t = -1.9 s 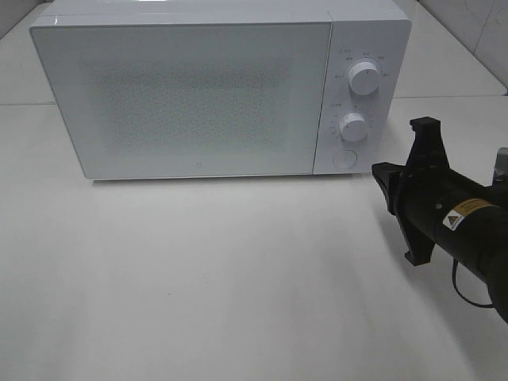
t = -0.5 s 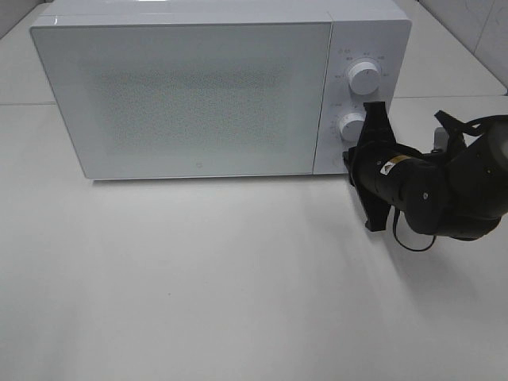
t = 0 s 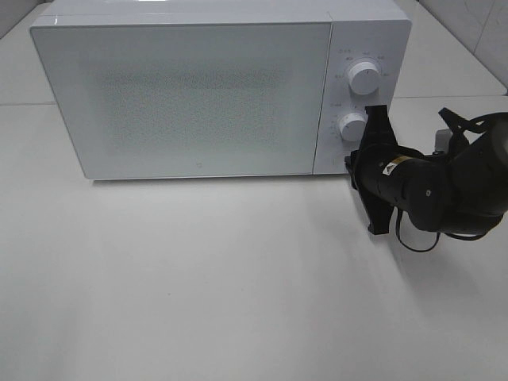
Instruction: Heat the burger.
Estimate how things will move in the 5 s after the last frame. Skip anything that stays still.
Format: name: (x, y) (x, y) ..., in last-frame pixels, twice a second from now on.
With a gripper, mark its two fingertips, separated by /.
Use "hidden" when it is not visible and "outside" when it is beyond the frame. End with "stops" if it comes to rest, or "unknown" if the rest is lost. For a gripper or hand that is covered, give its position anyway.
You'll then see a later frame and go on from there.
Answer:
white microwave door: (187, 102) (187, 102) (187, 102) (187, 102) (184, 116) (160, 153) (129, 175) (121, 179) stops
right gripper: (348, 157)/(347, 163) (347, 157)/(346, 162) (346, 156)/(345, 162) (344, 156)/(344, 161) (343, 154)/(343, 160) (342, 154)/(342, 160) (343, 154)/(343, 160) (342, 153)/(342, 159) (344, 157)/(346, 162) (348, 164)/(352, 168) (347, 151)/(361, 185)

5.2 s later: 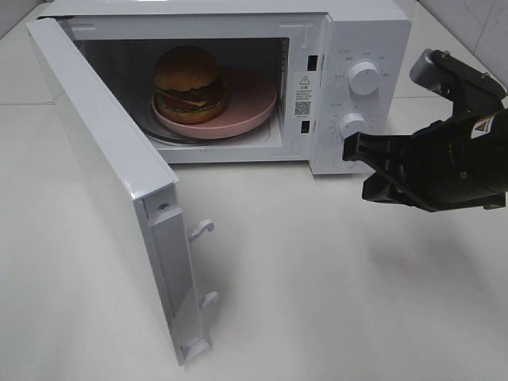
right gripper: (346, 144)/(365, 192) (365, 157)/(376, 180) (380, 145)/(380, 155) (405, 157)/(402, 189) (413, 150)/(410, 215) (371, 143)/(374, 208) (299, 127)/(304, 188) (256, 110)/(264, 166) (234, 99)/(239, 152) (218, 100)/(221, 149) (219, 104)/(221, 150)

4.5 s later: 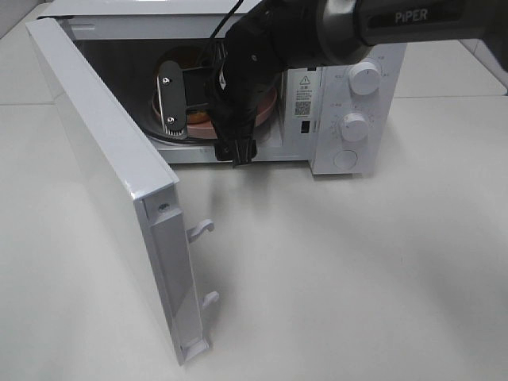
pink plate: (214, 103) (214, 103) (214, 103) (214, 103) (216, 103) (215, 107) (215, 113) (214, 115) (214, 114) (227, 126) (261, 141)
burger: (190, 85) (190, 85) (190, 85) (190, 85) (192, 84) (190, 91) (186, 102) (183, 105) (181, 102) (192, 113) (224, 124)
right gripper: (218, 99)/(221, 148) (219, 104)/(221, 150) (220, 110)/(221, 150) (222, 125)/(222, 139) (222, 128)/(222, 136) (224, 134)/(224, 141) (231, 140)/(232, 147) (241, 142)/(243, 149) (252, 142)/(254, 149) (275, 154)/(277, 161) (317, 169)/(319, 176)

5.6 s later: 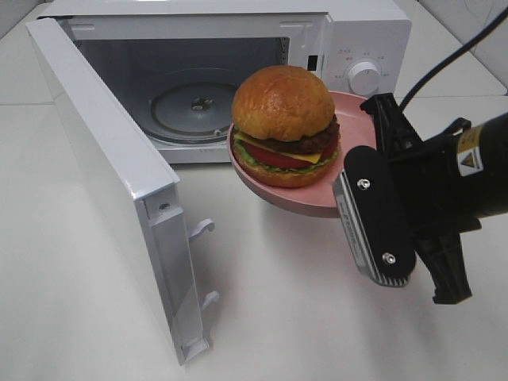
pink plate: (316, 155) (363, 170) (453, 178) (506, 203) (506, 218) hidden hidden (506, 258) hidden (506, 256) (506, 256)
burger: (285, 126) (331, 134) (429, 136) (491, 144) hidden hidden hidden hidden hidden hidden hidden
right gripper: (379, 189)/(382, 197) (433, 202)/(435, 210) (488, 198)/(491, 206) outside outside outside outside (502, 256)/(497, 265) (505, 256)/(500, 265) (505, 242)/(486, 287) (463, 181)/(467, 233)

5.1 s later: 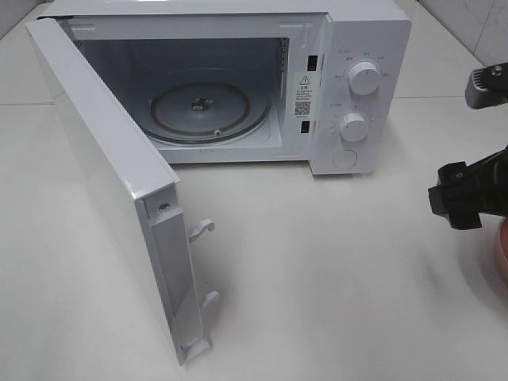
right gripper: (454, 169)/(463, 222) (449, 208)/(475, 270) outside outside outside outside outside outside outside outside outside

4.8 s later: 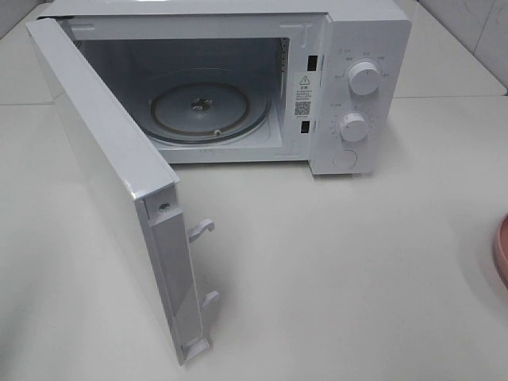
white microwave door: (121, 179) (121, 179) (121, 179) (137, 167) (165, 146) (187, 111) (189, 109) (188, 105) stops
left gripper: outside outside outside outside outside (117, 92)/(119, 100) (159, 85)/(162, 93) (204, 79)/(207, 87) (242, 73)/(245, 80) (276, 65)/(279, 73) (287, 81)/(291, 91)

